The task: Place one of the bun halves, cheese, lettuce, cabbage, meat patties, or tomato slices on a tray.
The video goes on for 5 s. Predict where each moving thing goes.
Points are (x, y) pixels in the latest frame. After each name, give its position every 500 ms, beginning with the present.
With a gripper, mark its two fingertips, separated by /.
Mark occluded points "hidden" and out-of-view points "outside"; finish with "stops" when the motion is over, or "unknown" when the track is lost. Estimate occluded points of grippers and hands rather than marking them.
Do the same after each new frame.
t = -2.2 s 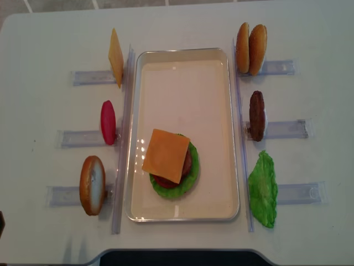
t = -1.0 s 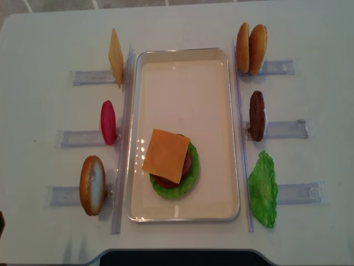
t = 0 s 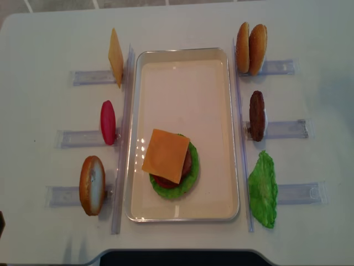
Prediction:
right gripper: outside outside outside outside outside (239, 10)/(266, 10) (234, 24)/(260, 24) (231, 37)/(255, 38) (229, 45)/(253, 46) (229, 48)/(251, 49) (235, 50)/(250, 49)

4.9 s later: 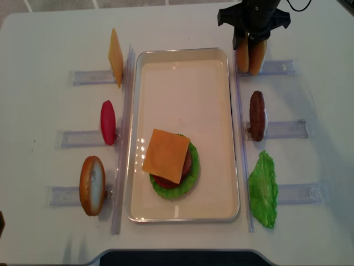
sesame bun top: (243, 48) (244, 41) (249, 19) (260, 1) (271, 17) (303, 87) (318, 135) (291, 154) (227, 174) (168, 189) (124, 197)
right gripper: (235, 49)/(250, 49) (237, 43)/(251, 42) (240, 23)/(254, 23) outside outside (300, 90)/(313, 93) (312, 131)/(322, 133) (284, 152)/(295, 153) (220, 177)/(232, 175) (161, 195)/(174, 191) (116, 204)/(130, 199)

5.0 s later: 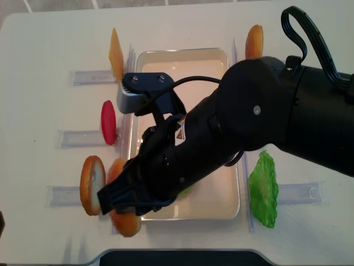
sesame bun top: (124, 197) (131, 161) (143, 157) (151, 160) (156, 158) (158, 160) (160, 161) (162, 157) (163, 154) (165, 150) (168, 152)
right gripper: (116, 204)/(130, 199) (129, 160)/(138, 162) (143, 153)/(150, 158) (151, 155)/(157, 160) (156, 153)/(162, 157) (158, 155)/(164, 160) (160, 156)/(166, 161) (162, 152)/(167, 157) (164, 148)/(169, 153) (165, 145)/(171, 150) (166, 146)/(173, 152)

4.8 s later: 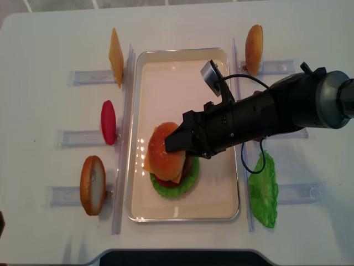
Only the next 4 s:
sesame bun top: (166, 151) (171, 155) stops
right gripper: (165, 144)/(171, 150) (168, 149)/(177, 155) (188, 131)/(202, 137) outside outside outside outside outside outside

